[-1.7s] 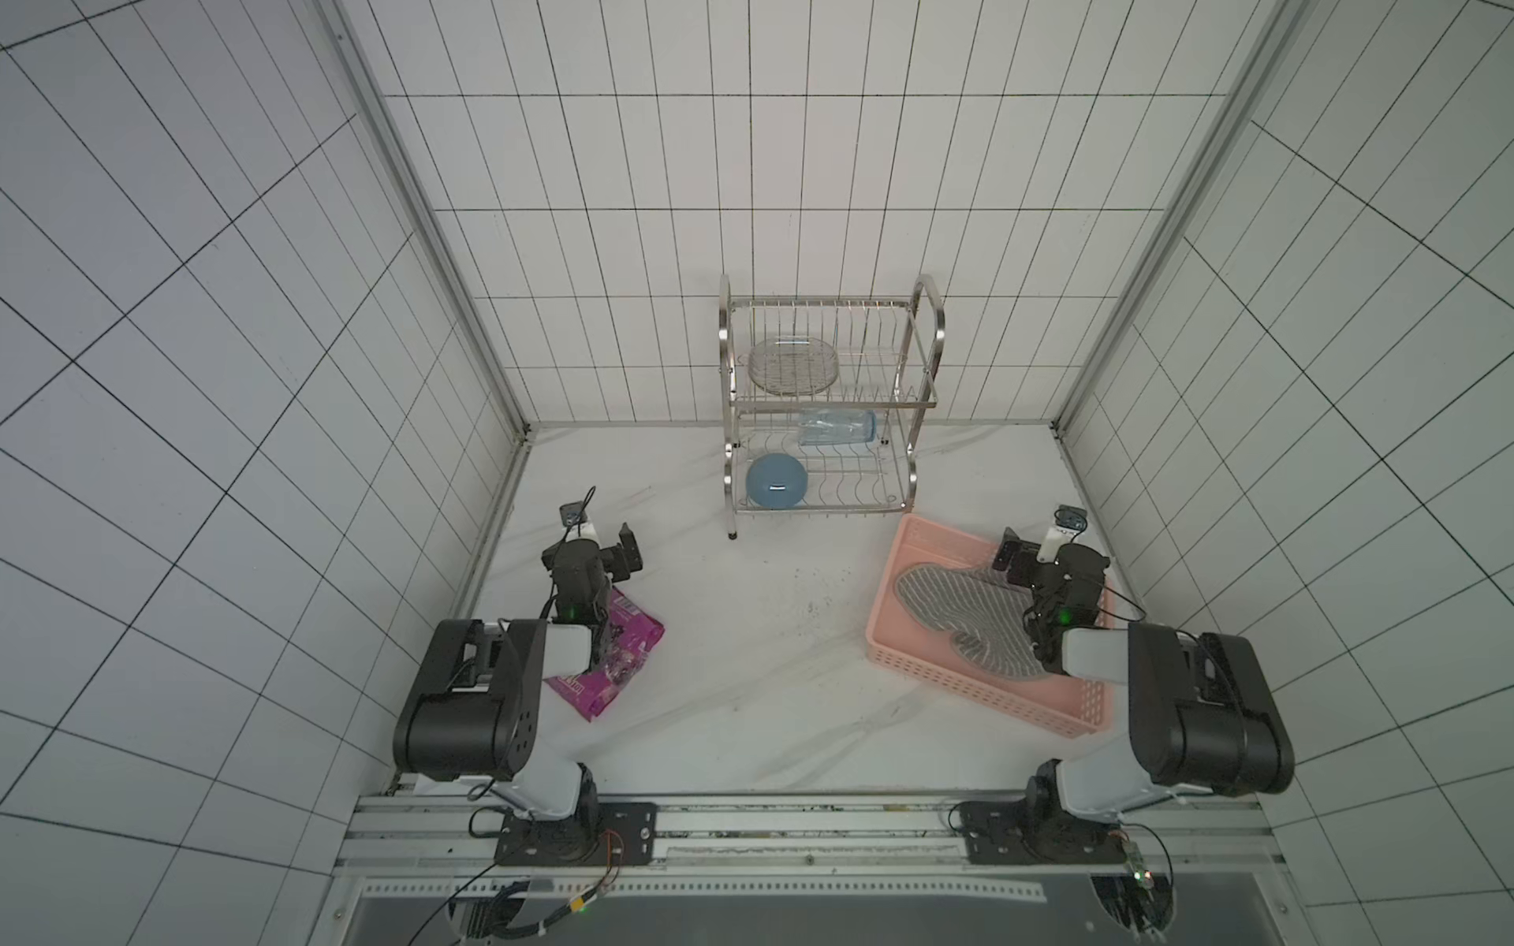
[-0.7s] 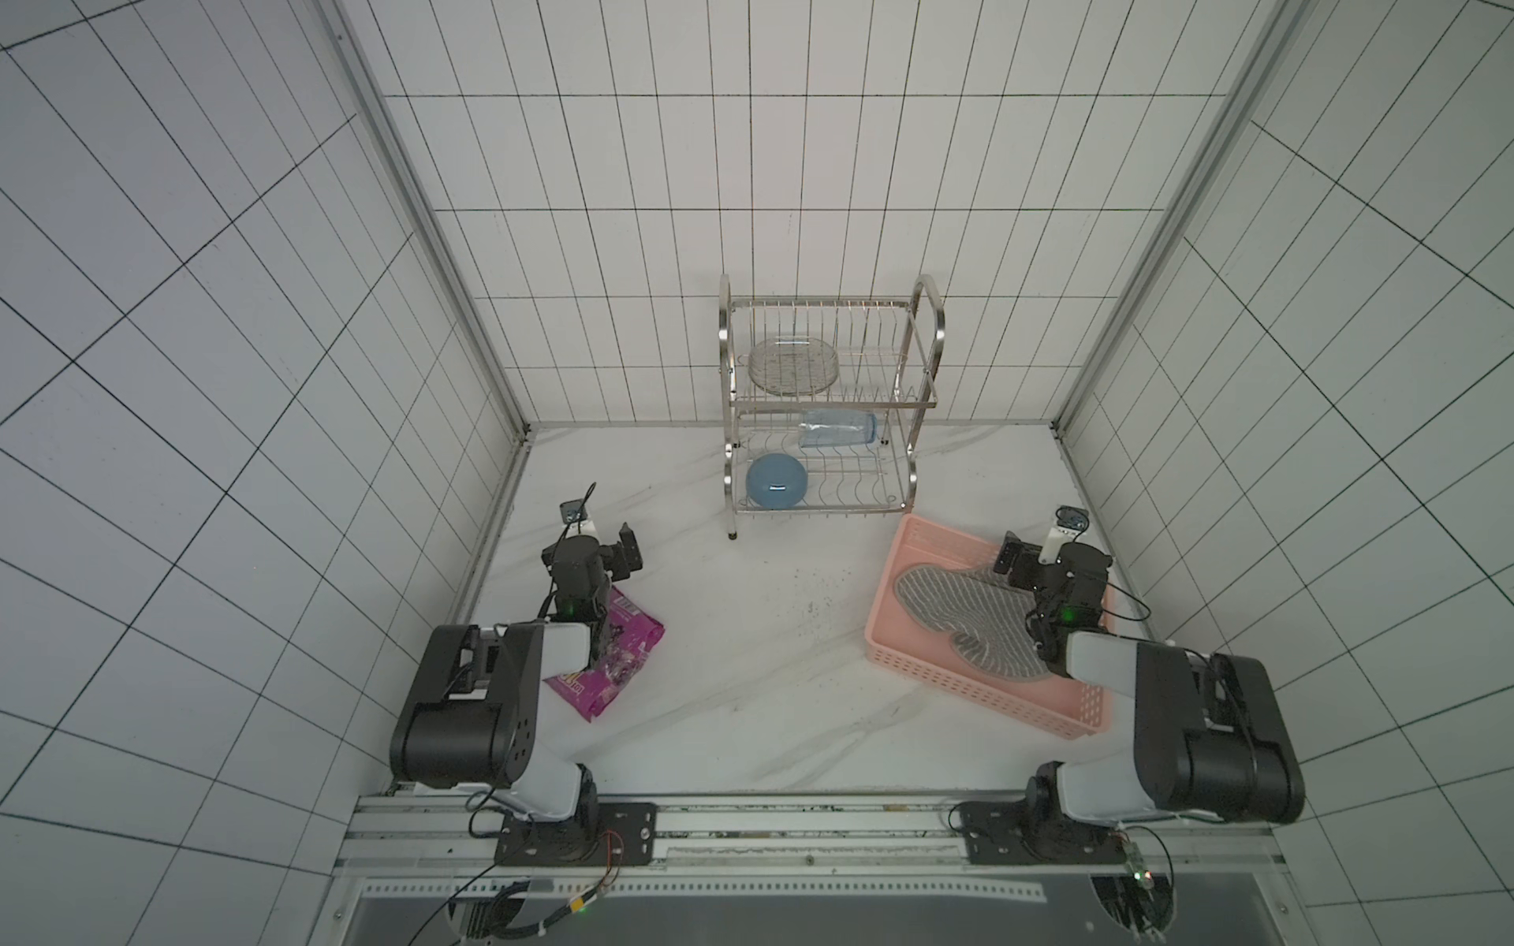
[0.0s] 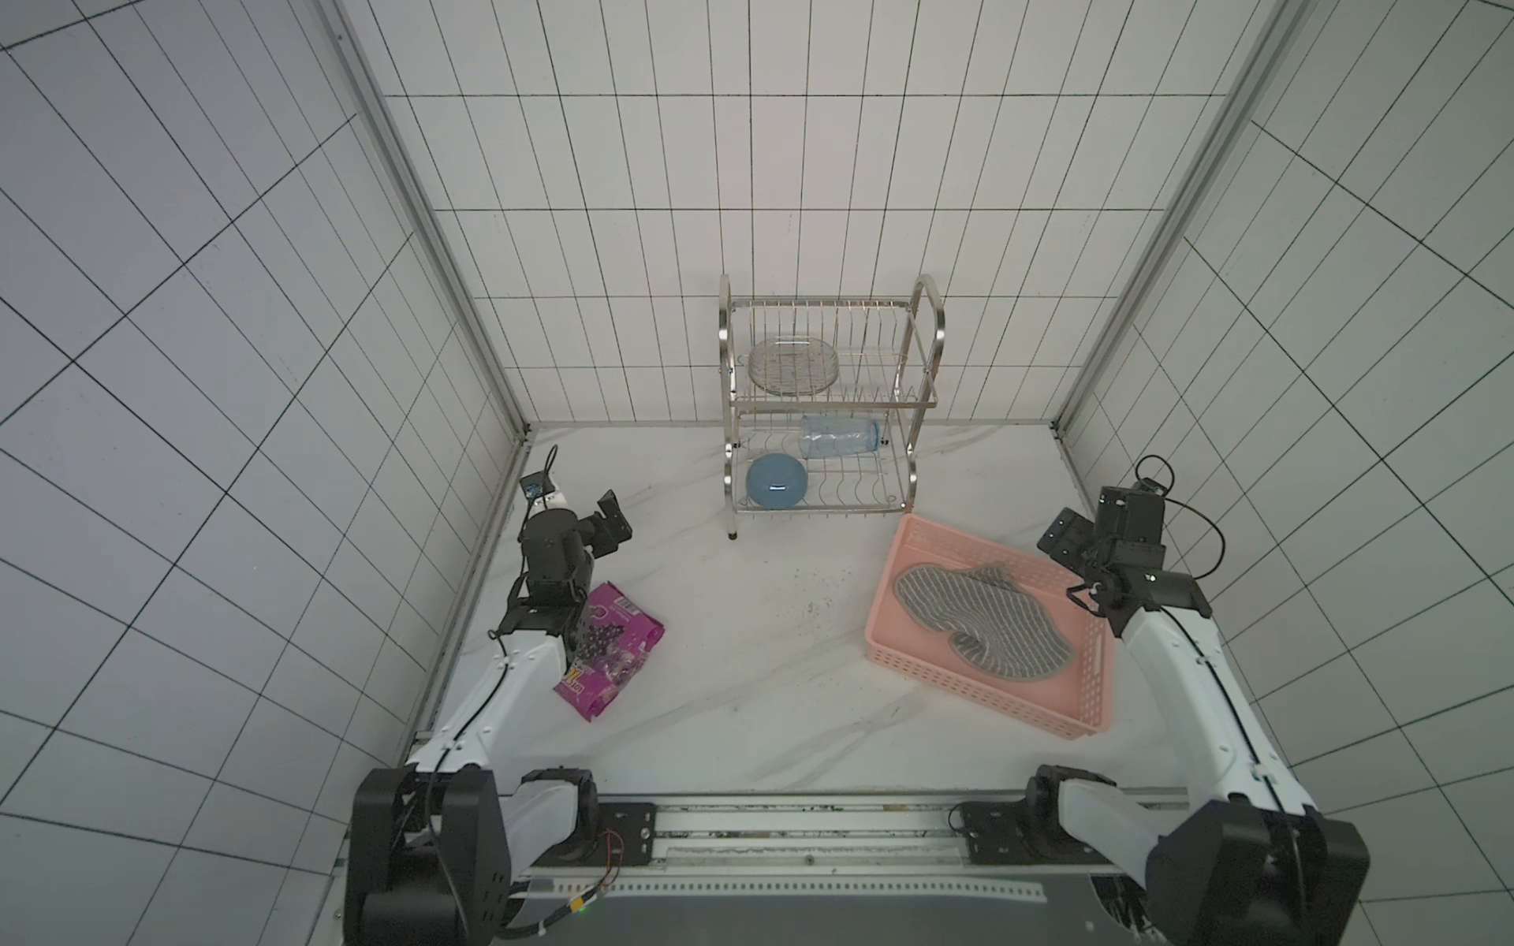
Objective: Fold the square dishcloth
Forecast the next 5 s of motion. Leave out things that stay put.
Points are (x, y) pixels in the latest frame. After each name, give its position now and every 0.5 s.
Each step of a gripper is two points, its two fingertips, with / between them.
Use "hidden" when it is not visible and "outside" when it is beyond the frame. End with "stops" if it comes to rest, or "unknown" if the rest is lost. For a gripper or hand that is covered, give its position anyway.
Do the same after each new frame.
grey striped dishcloth: (982, 620) (982, 620) (985, 616) (998, 601) (1003, 569) (956, 514) (896, 546) (835, 602) (824, 627) stops
pink plastic basket: (993, 622) (993, 622) (997, 618) (1012, 601) stops
left gripper: (570, 501)/(610, 492) (576, 508)/(614, 499) (579, 513)/(617, 503) (577, 511)/(615, 501) (573, 507)/(611, 498) (576, 493)/(616, 478) (569, 492)/(605, 475) (558, 495)/(588, 477) (569, 509)/(598, 495) (625, 541)/(653, 536) (718, 564)/(738, 578)
right gripper: (1041, 542)/(1067, 511) (1012, 562)/(1037, 544) (992, 570)/(1012, 563) (993, 542)/(1003, 544) (995, 507)/(1003, 504) (968, 482)/(969, 472) (915, 506)/(915, 494) (858, 542)/(858, 530) (835, 543)/(834, 530) (842, 567)/(837, 539) (857, 622)/(850, 581)

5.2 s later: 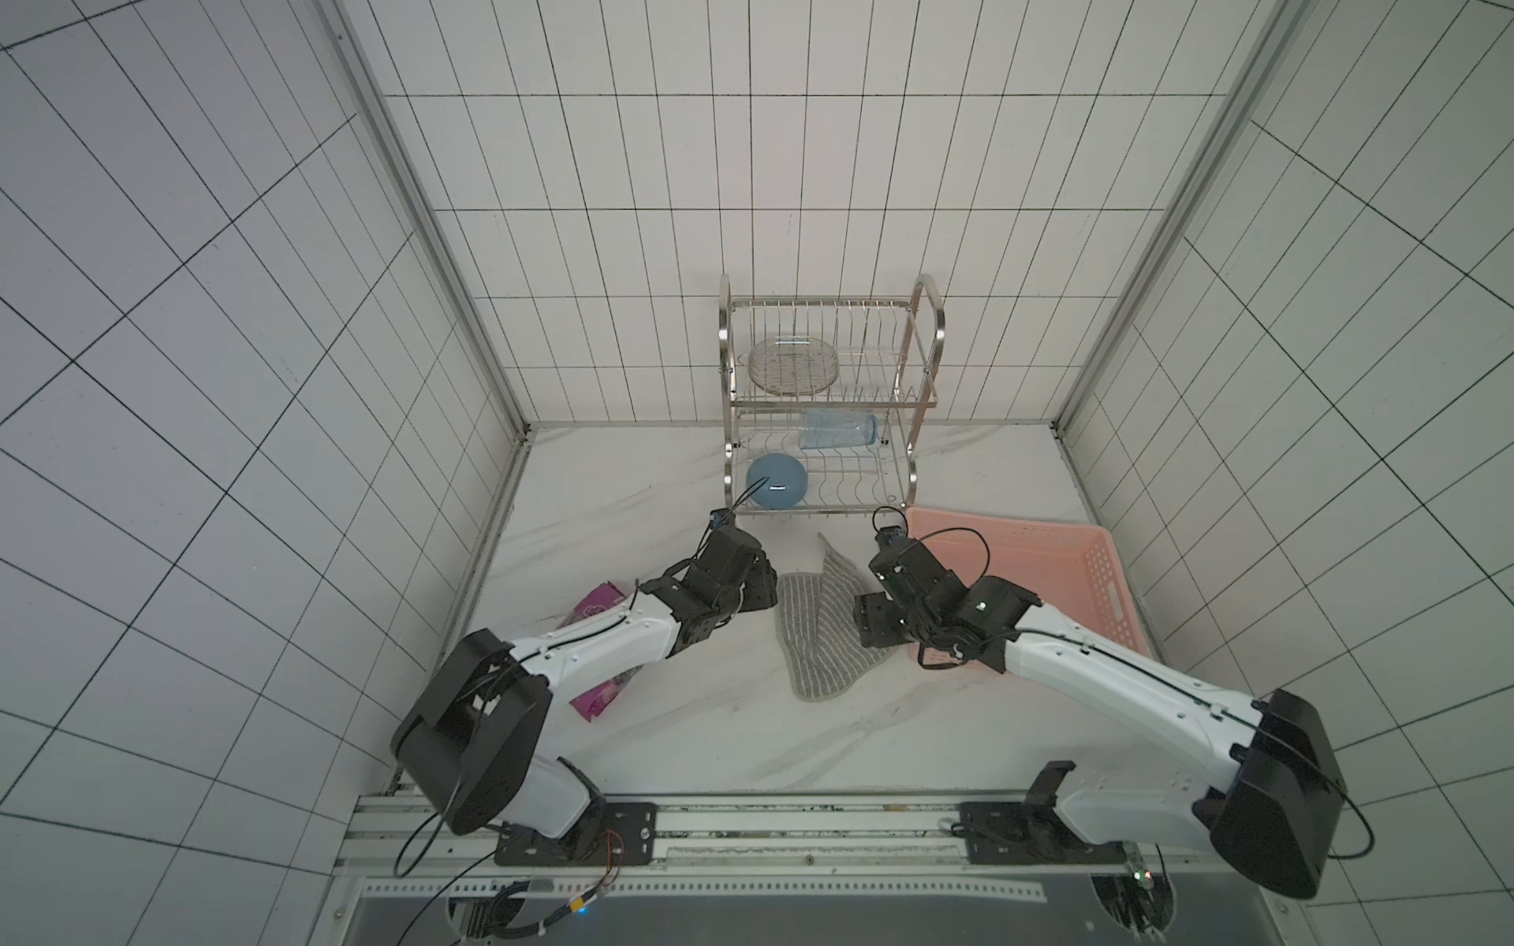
grey striped dishcloth: (833, 629) (833, 629) (833, 629) (833, 629) (821, 627) (781, 636) (776, 634) (774, 631) (776, 629) (782, 632) (785, 637)
left gripper: (759, 570)/(774, 594) (783, 577)/(792, 598) (793, 581)/(794, 596) (823, 582)/(826, 589) (828, 582)/(830, 589) (788, 587)/(790, 594) (778, 587)/(781, 594) (776, 587)/(778, 594) (769, 584)/(771, 591) (764, 584)/(768, 591) (759, 583)/(754, 610)
right gripper: (863, 643)/(856, 601) (875, 639)/(868, 596) (879, 637)/(874, 592) (882, 639)/(878, 594) (887, 634)/(882, 591) (854, 646)/(847, 605) (830, 605)/(828, 565) (821, 613)/(818, 577) (837, 624)/(835, 605) (848, 645)/(847, 629) (852, 664)/(852, 650)

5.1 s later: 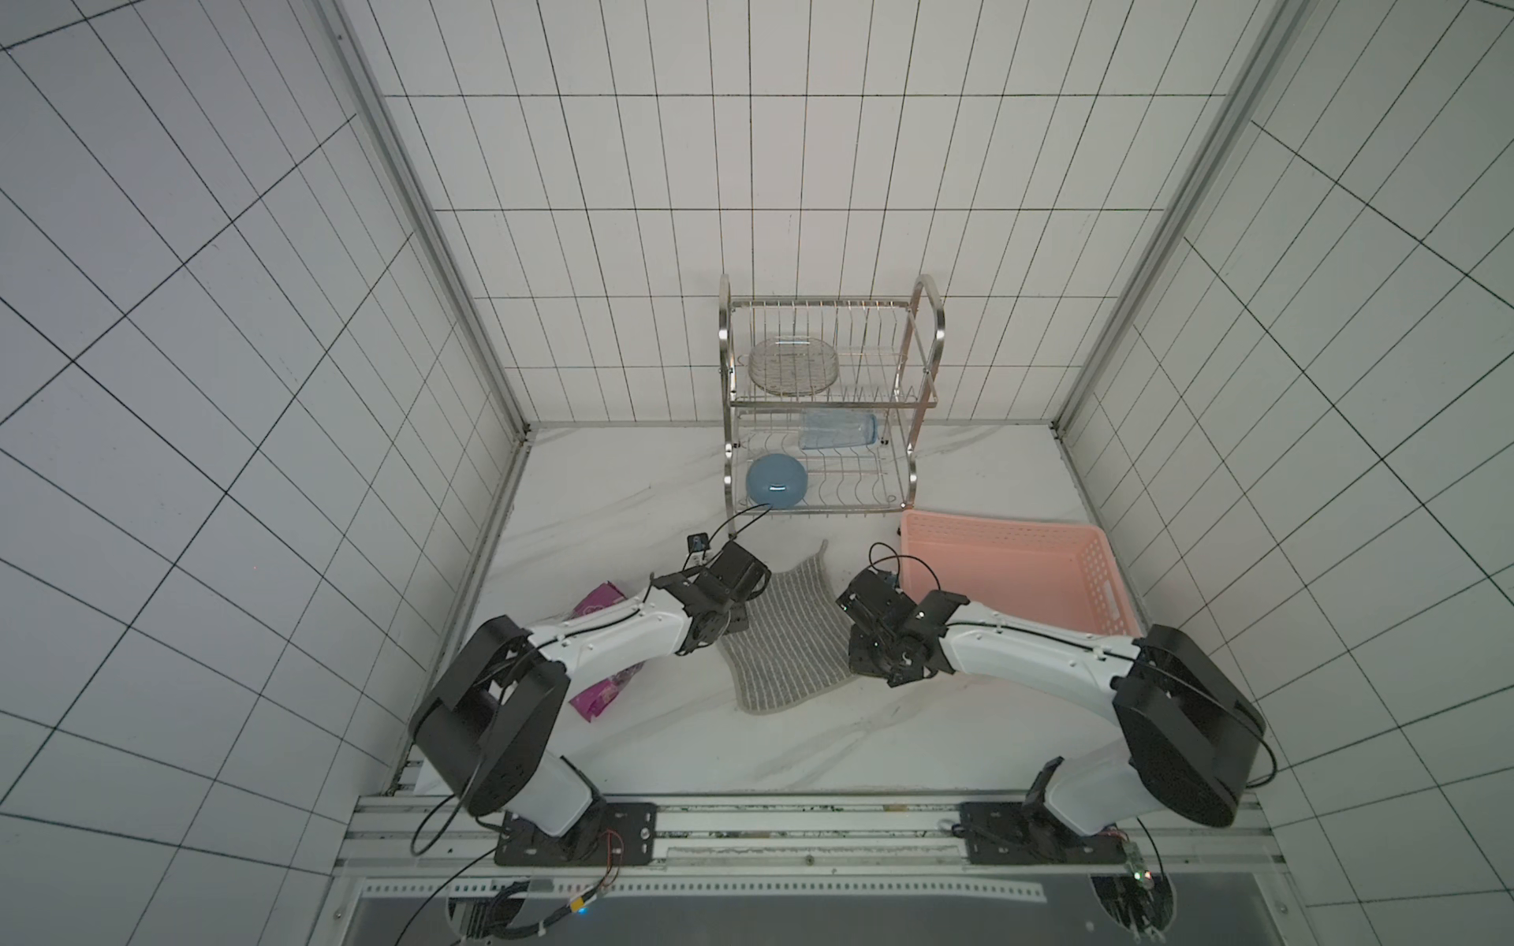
grey striped dishcloth: (785, 639) (783, 636) (783, 636) (785, 634) (789, 633) (792, 631) (791, 637) (802, 641) (796, 588) (789, 582) (790, 637)
left gripper: (757, 582)/(748, 620) (748, 634)/(748, 674) (764, 695)/(757, 733) (788, 705)/(776, 738) (797, 709)/(789, 732) (807, 714)/(802, 726) (798, 714)/(794, 724) (785, 701)/(780, 711) (747, 605)/(744, 614) (731, 600)/(728, 610) (738, 687)/(736, 697)
right gripper: (852, 667)/(852, 653) (854, 662)/(854, 650) (854, 662)/(854, 650) (856, 665)/(856, 653) (861, 662)/(861, 650) (866, 660)/(866, 648) (866, 656)/(866, 645) (871, 647)/(870, 635) (864, 561)/(863, 550) (861, 581)/(861, 569) (864, 669)/(863, 657)

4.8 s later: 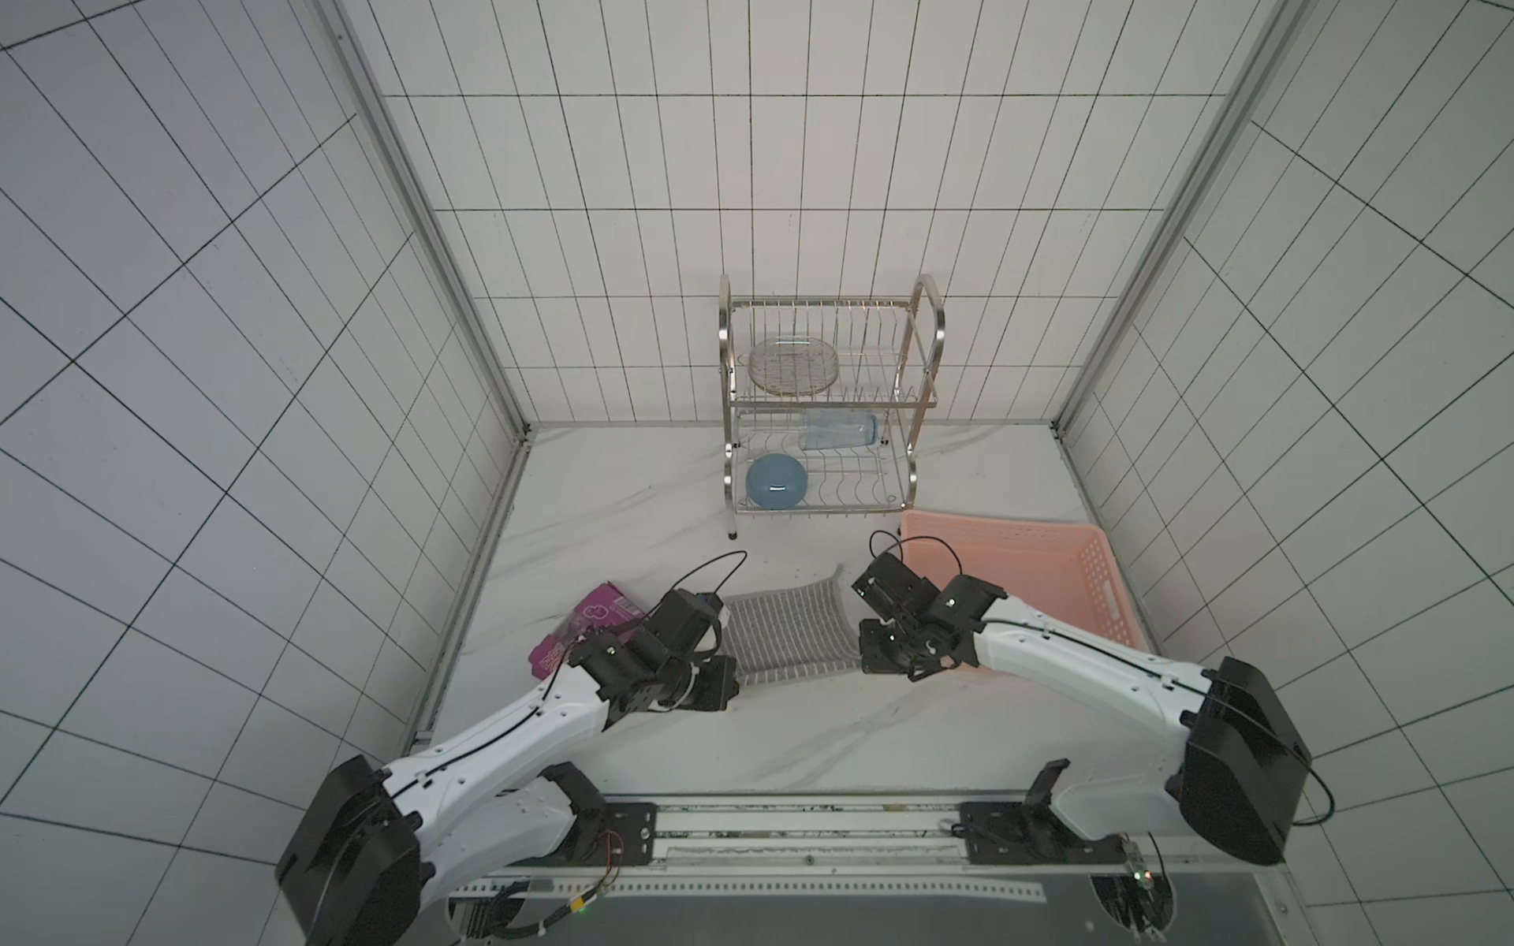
grey striped dishcloth: (790, 631) (789, 646) (771, 614) (763, 597) (755, 583) (749, 579) (744, 575) stops
left gripper: (736, 679)/(733, 688) (742, 699)/(739, 709) (725, 651)/(723, 660) (712, 619)/(711, 629) (702, 593)/(702, 603) (698, 582)/(699, 592) (694, 571)/(696, 581) (693, 560)/(696, 569) (693, 548)/(696, 557) stops
right gripper: (863, 665)/(861, 653) (864, 672)/(864, 661) (834, 615)/(832, 603) (817, 582)/(815, 570) (805, 565)/(802, 553) (807, 592)/(802, 580) (809, 618)/(802, 607) (803, 602)/(797, 591) (797, 580)/(792, 568) (795, 569)/(790, 557) (796, 568)/(791, 556)

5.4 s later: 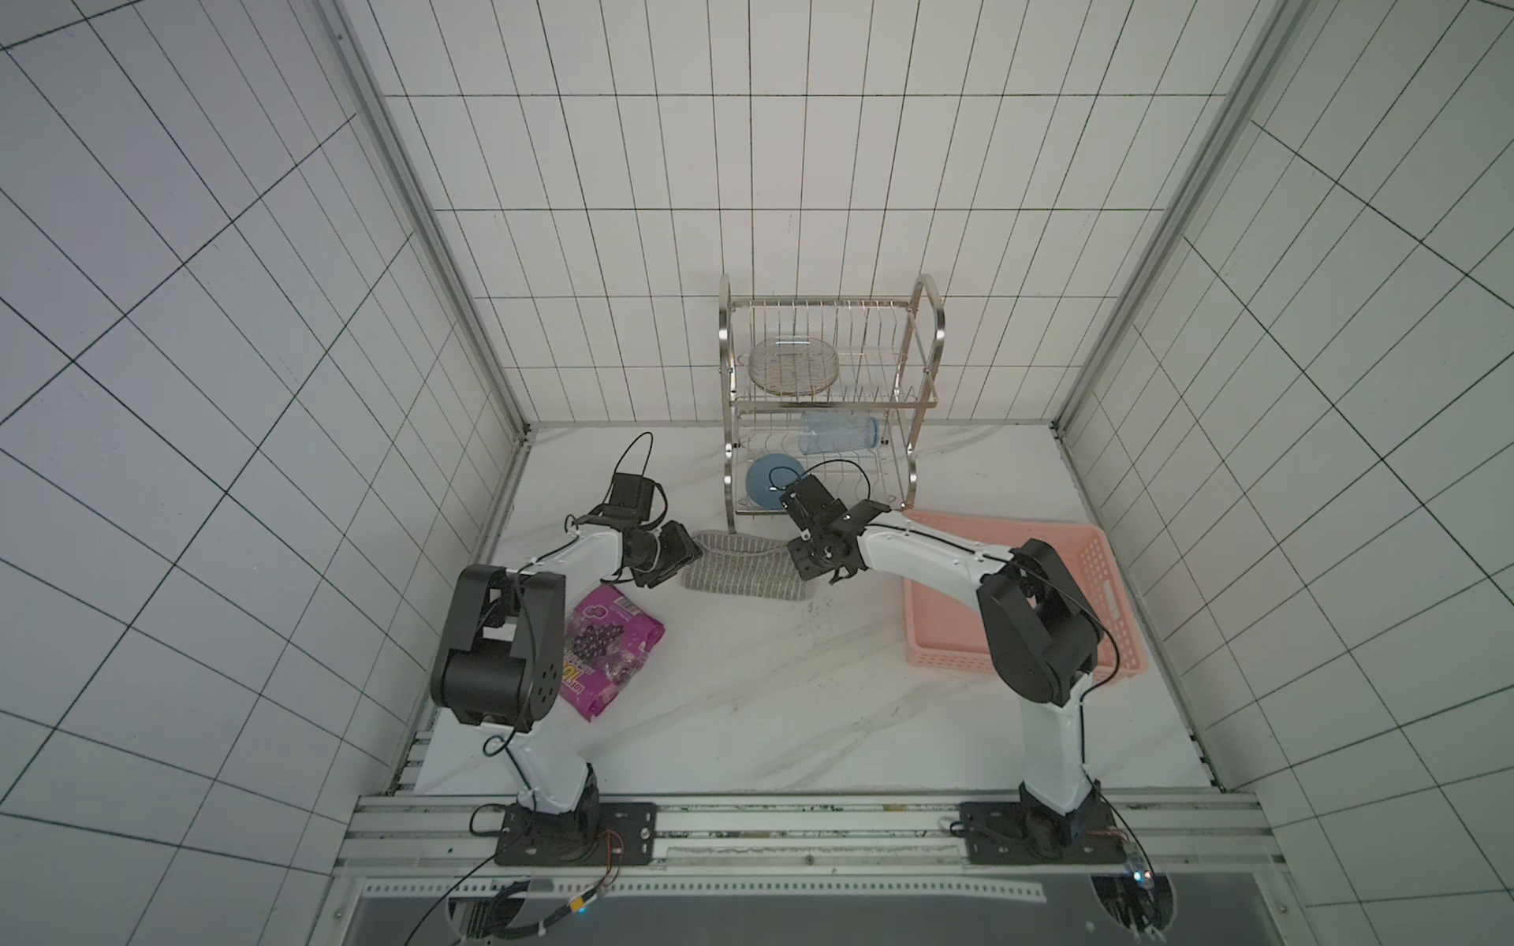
grey striped dishcloth: (743, 565) (750, 586) (756, 607) (761, 626) (759, 629) (759, 629) (759, 629) (759, 629) (758, 627) (753, 621) (749, 616)
left gripper: (696, 546)/(698, 556) (699, 584)/(703, 595) (702, 622)/(708, 633) (703, 641)/(714, 658) (713, 596)/(721, 630) (739, 588)/(737, 626) (754, 593)/(748, 631) (753, 593)/(746, 631) (753, 593)/(746, 630) (750, 586)/(743, 621) (746, 581)/(741, 618)
right gripper: (797, 568)/(792, 556) (815, 586)/(809, 565) (833, 605)/(826, 574) (847, 621)/(840, 583) stops

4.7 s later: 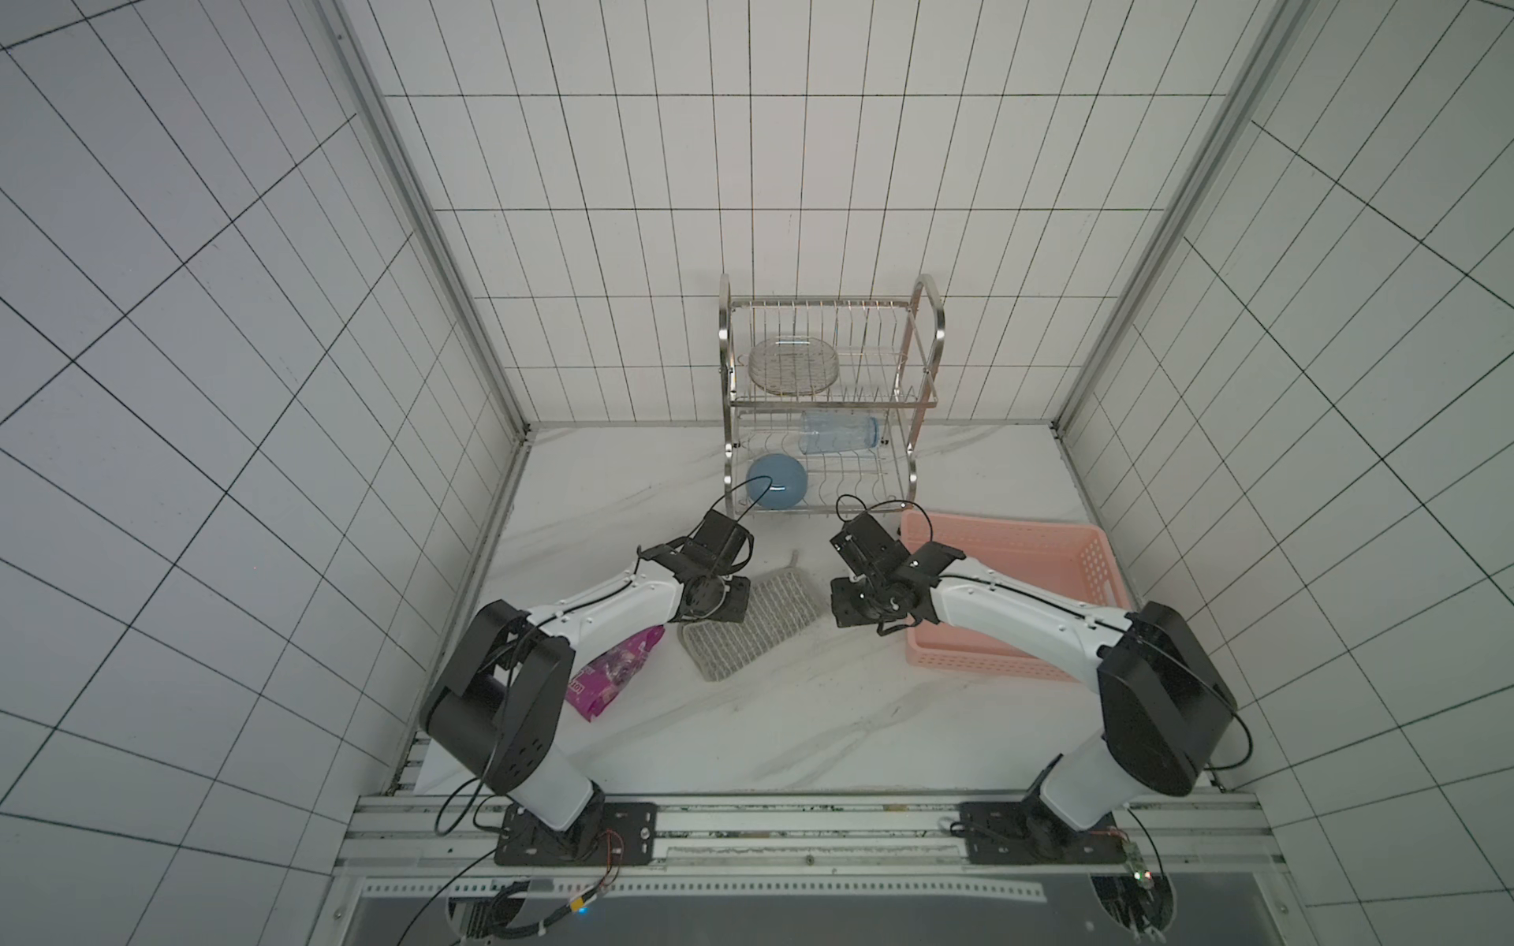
right gripper: (837, 624)/(830, 582) (831, 620)/(824, 578) (812, 610)/(805, 570) (803, 607)/(796, 568) (802, 606)/(795, 568) (812, 607)/(805, 568) (823, 608)/(816, 568) (825, 616)/(817, 577) stops

